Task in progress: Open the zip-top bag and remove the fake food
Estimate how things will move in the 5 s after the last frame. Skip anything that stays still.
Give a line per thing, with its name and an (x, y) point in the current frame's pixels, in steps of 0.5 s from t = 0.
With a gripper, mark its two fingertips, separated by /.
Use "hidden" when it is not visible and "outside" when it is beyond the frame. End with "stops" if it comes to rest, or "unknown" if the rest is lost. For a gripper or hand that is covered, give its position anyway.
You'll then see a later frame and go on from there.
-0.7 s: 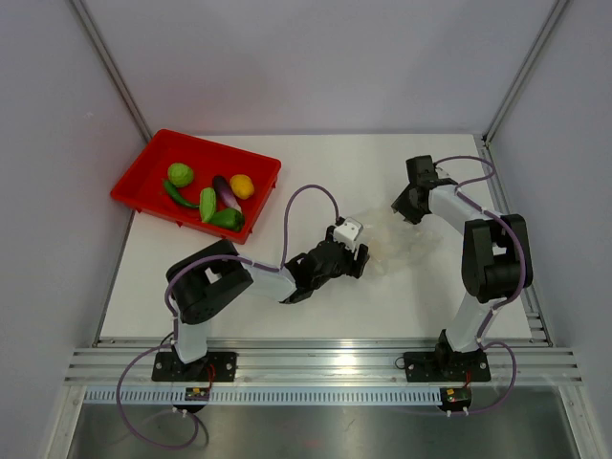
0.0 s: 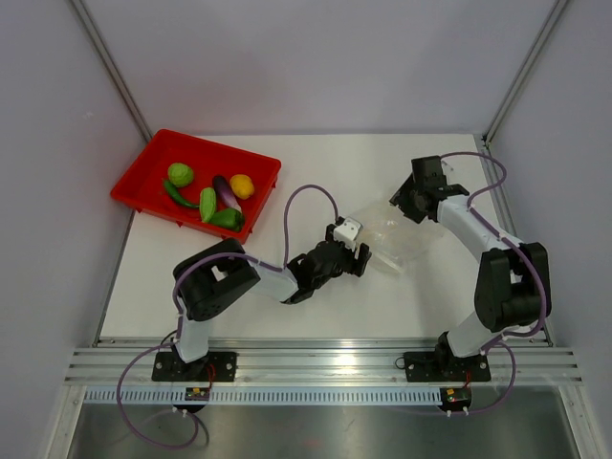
clear zip-top bag: (392, 237) (392, 238) (391, 238) (392, 237) (392, 237) (392, 237) (392, 237) (391, 236) (386, 232) (375, 225) (369, 221)
small cream-colored fake food: (375, 243) (376, 242) (381, 241) (389, 242) (392, 243) (394, 242) (398, 243) (399, 242) (397, 241) (391, 238) hidden
robot's left gripper: (350, 241)/(370, 253) (349, 242)/(369, 254) (352, 240)/(373, 252) (360, 237)/(381, 250) (358, 241)/(379, 254) (359, 240)/(380, 253) (359, 240)/(380, 253) (359, 240)/(380, 253) (360, 241)/(381, 254) (364, 237)/(385, 250) (364, 237)/(386, 250)
robot's right gripper: (393, 204)/(405, 213) (383, 214)/(395, 222) (379, 219)/(390, 226) (377, 223)/(387, 228) (381, 221)/(394, 228) (383, 221)/(397, 225) (387, 222)/(409, 230) (400, 224)/(421, 234) (393, 226)/(412, 238) (386, 230)/(401, 240) (381, 229)/(395, 238)

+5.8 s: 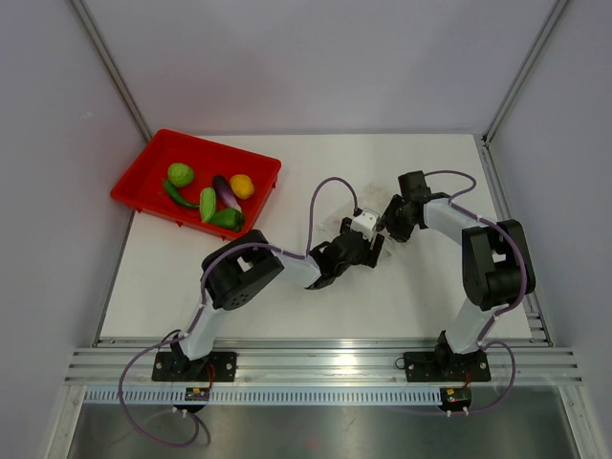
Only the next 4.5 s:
clear zip-top bag: (364, 220) (364, 220) (369, 220) (381, 221) stops
robot's left gripper: (360, 236)/(380, 247) (361, 237)/(374, 244) (363, 244)/(376, 252) (348, 235)/(362, 243) (303, 216)/(319, 219) (247, 202)/(263, 197) (224, 208)/(238, 201) (218, 210)/(233, 200) (210, 214)/(236, 197) (230, 202)/(263, 188)
robot's right gripper: (377, 231)/(387, 238) (377, 232)/(386, 238) (387, 230)/(397, 237) (397, 227)/(408, 236) (400, 225)/(412, 236) (406, 213)/(421, 228) (406, 211)/(422, 225) (405, 211)/(421, 226) (404, 211)/(420, 226) (406, 209)/(423, 222)

